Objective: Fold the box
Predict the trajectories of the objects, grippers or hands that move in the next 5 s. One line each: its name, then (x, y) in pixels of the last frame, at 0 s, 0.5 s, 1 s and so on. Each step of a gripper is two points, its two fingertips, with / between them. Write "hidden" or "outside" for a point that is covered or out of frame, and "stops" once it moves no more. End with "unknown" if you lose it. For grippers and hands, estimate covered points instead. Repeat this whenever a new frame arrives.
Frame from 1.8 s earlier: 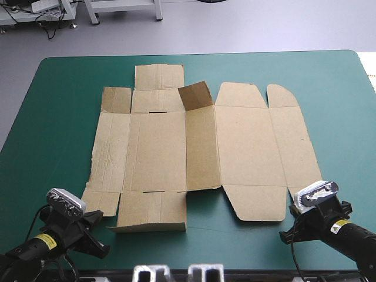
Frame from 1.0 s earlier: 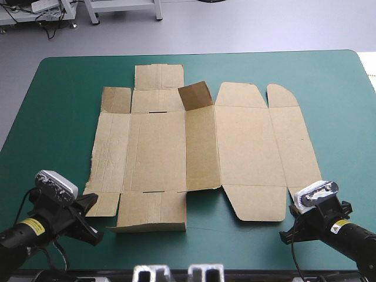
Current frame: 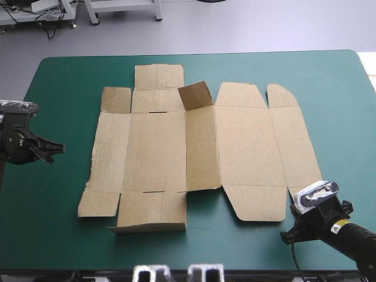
brown cardboard box: (203, 150) (203, 150) (203, 150) (203, 150) (203, 150) (203, 150) (204, 149) (208, 145) (212, 141) (214, 145) (215, 159)
left gripper: (42, 147)/(42, 152) (49, 155)/(48, 159) (60, 163)/(54, 168) (79, 168)/(65, 175) (93, 166)/(79, 174) (101, 165)/(90, 172) (114, 165)/(106, 171) (120, 153)/(114, 157) (126, 140)/(121, 144) (136, 130)/(133, 132) (151, 124)/(150, 124)
right gripper: (290, 208)/(293, 205) (290, 205)/(294, 202) (291, 203)/(294, 200) (291, 203)/(294, 200) (291, 203)/(294, 200) (291, 203)/(294, 200) (291, 203)/(294, 200) (291, 203)/(294, 200) (291, 203)/(294, 200) (294, 198)/(298, 195) (303, 187)/(306, 183)

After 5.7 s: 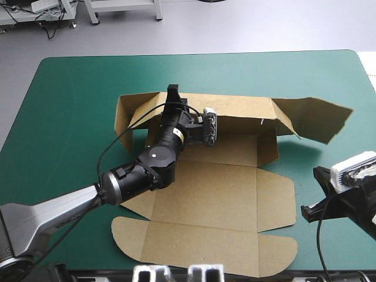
brown cardboard box: (216, 177) (216, 179) (215, 180) (215, 179) (211, 180) (207, 181) (206, 182) (206, 182) (202, 182) (205, 181) (210, 177)
right gripper: (314, 171)/(318, 167) (304, 97)/(306, 93) (289, 84)/(292, 81) (284, 97)/(287, 93) (281, 113)/(284, 108) (273, 133)/(276, 127) (264, 152)/(266, 140) (263, 151)/(266, 142) (259, 154)/(264, 146) (258, 149)/(263, 143) (258, 137)/(263, 134)

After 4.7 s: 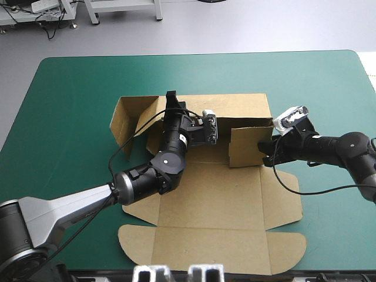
brown cardboard box: (206, 180) (212, 176) (214, 176) (214, 177) (214, 177) (214, 177) (214, 179) (210, 186) (209, 194) (217, 192) (216, 192)
left gripper: (172, 120)/(172, 116) (174, 121)/(173, 117) (176, 121)/(175, 117) (178, 123)/(178, 113) (182, 126)/(182, 107) (188, 110)/(189, 87) (178, 88)/(177, 67) (102, 71)/(86, 67) (75, 103)/(72, 93) (67, 115)/(64, 107) (68, 115)/(65, 107)
right gripper: (258, 146)/(263, 140) (257, 133)/(263, 131) (261, 129)/(265, 130) (263, 127)/(266, 129) (263, 127)/(266, 129) (263, 127)/(266, 129) (263, 127)/(266, 129) (263, 131)/(266, 132) (263, 136)/(267, 137) (253, 124)/(261, 124) (258, 104)/(268, 103)

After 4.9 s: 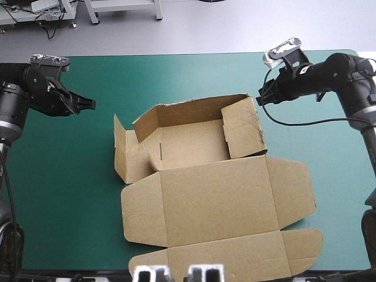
brown cardboard box: (216, 192) (216, 192) (212, 190) (203, 171) (193, 125) (190, 103) (194, 100) (197, 96) (206, 97) (215, 99) (218, 99)
left gripper: (68, 115)/(65, 107) (69, 115)/(66, 107) (71, 112)/(68, 105) (71, 103)/(69, 97) (65, 90)/(63, 85) (73, 81)/(72, 76) (93, 75)/(92, 70) (112, 69)/(111, 65) (133, 68)/(132, 64) (148, 70)/(147, 66) (152, 71)/(150, 65)
right gripper: (258, 100)/(269, 99) (256, 114)/(267, 114) (245, 123)/(254, 121) (240, 100)/(245, 101) (250, 53)/(254, 55) (254, 31)/(258, 34) (254, 29)/(258, 32) (254, 27)/(258, 30) (255, 27)/(259, 29) (258, 28)/(262, 31) (260, 29)/(264, 32)

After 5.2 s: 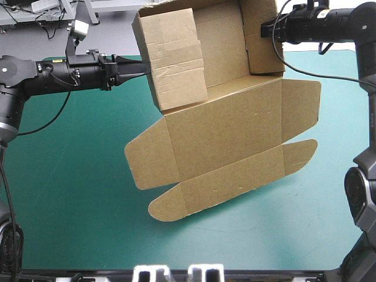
brown cardboard box: (219, 99) (215, 97) (210, 107) (203, 124) (195, 153) (189, 184) (191, 187) (193, 186) stops
left gripper: (154, 71)/(152, 64) (150, 67)/(148, 61) (147, 73)/(143, 69) (146, 86)/(138, 83) (147, 104)/(137, 102) (151, 123)/(142, 122) (154, 128)/(144, 127) (160, 127)/(144, 125) (160, 123)/(142, 120) (143, 96)/(129, 94) (108, 97)/(103, 91)
right gripper: (261, 29)/(265, 32) (260, 29)/(264, 32) (254, 40)/(258, 42) (244, 56)/(249, 57) (240, 89)/(245, 89) (240, 127)/(246, 127) (238, 129)/(246, 128) (238, 125)/(251, 123) (237, 114)/(253, 112) (237, 101)/(252, 99) (240, 114)/(255, 112)

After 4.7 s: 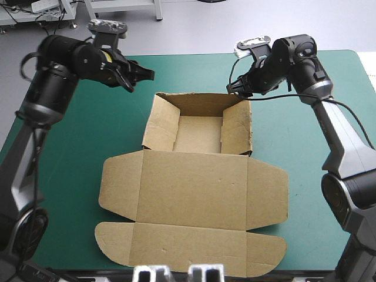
brown cardboard box: (194, 185) (194, 185) (200, 187) (267, 168) (291, 174) (315, 180) stops
left gripper: (135, 84)/(123, 83) (96, 102)/(95, 95) (82, 194)/(82, 187) (82, 194)/(83, 187) (77, 191)/(77, 185) (72, 188)/(72, 183) (77, 194)/(75, 191) (87, 210)/(84, 207) (99, 229)/(95, 226) (99, 230)/(95, 227) (98, 233)/(95, 230)
right gripper: (238, 98)/(252, 96) (240, 122)/(256, 119) (245, 131)/(251, 129) (306, 109)/(312, 108) (341, 116)/(345, 114) (372, 123)/(374, 121) (348, 128)/(357, 123) (329, 165)/(339, 159) (313, 214)/(322, 207) (312, 217)/(321, 211) (311, 218)/(320, 211)

